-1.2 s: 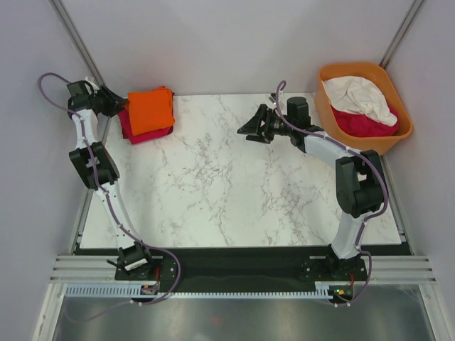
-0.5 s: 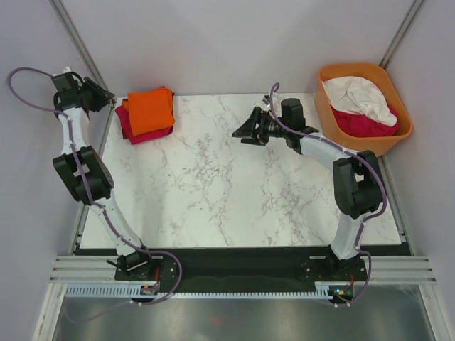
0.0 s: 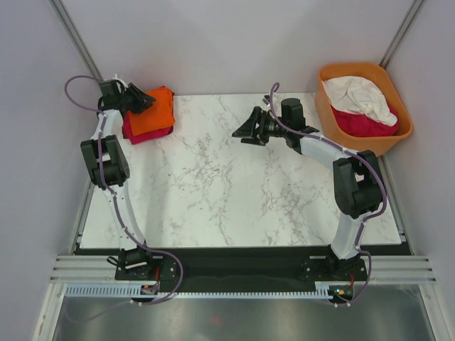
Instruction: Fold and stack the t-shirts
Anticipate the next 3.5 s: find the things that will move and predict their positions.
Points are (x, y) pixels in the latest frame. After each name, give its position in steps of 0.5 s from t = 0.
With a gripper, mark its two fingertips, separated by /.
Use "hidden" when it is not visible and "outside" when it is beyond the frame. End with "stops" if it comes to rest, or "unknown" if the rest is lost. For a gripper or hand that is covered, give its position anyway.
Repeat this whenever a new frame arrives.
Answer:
robot's left gripper: (151, 103)/(154, 99) (138, 113)/(144, 104) (134, 96)/(142, 87) (167, 117)/(175, 109) (170, 129)/(178, 120) (160, 96)/(172, 85) (147, 140)/(166, 132) (154, 152)/(175, 146)
robot's right gripper: (233, 135)/(241, 141) (231, 139)/(239, 145) (224, 143)/(233, 148) (225, 145)/(234, 149) (225, 146)/(234, 150) (230, 131)/(243, 133) (286, 73)/(308, 78) (357, 88)/(377, 101)

